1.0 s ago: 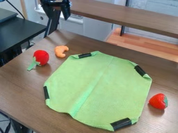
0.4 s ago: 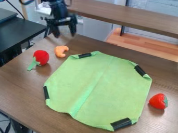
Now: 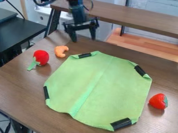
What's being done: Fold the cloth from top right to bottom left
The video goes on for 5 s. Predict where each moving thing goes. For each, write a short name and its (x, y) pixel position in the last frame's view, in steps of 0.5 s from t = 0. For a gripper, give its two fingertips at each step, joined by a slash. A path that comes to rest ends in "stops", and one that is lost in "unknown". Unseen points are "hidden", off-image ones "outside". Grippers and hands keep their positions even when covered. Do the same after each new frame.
green cloth with black taped corners: (98, 90) (98, 90) (98, 90) (98, 90) (98, 90) (98, 90) (98, 90) (98, 89) (97, 88) (87, 91) (82, 90)
black robot gripper: (75, 42)/(94, 40) (97, 51)/(117, 48) (115, 57)/(135, 53) (128, 61)/(146, 59) (141, 66)/(158, 64) (139, 70)/(153, 68) (137, 74)/(149, 72) (136, 74)/(141, 74) (130, 61)/(133, 60) (99, 64)/(104, 63) (79, 65)/(84, 64)

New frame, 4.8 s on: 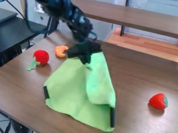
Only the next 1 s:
green cloth with black taped corners: (83, 90) (80, 89) (77, 88)
black robot gripper: (84, 64)/(89, 63) (70, 66)/(76, 64) (56, 68)/(63, 66)

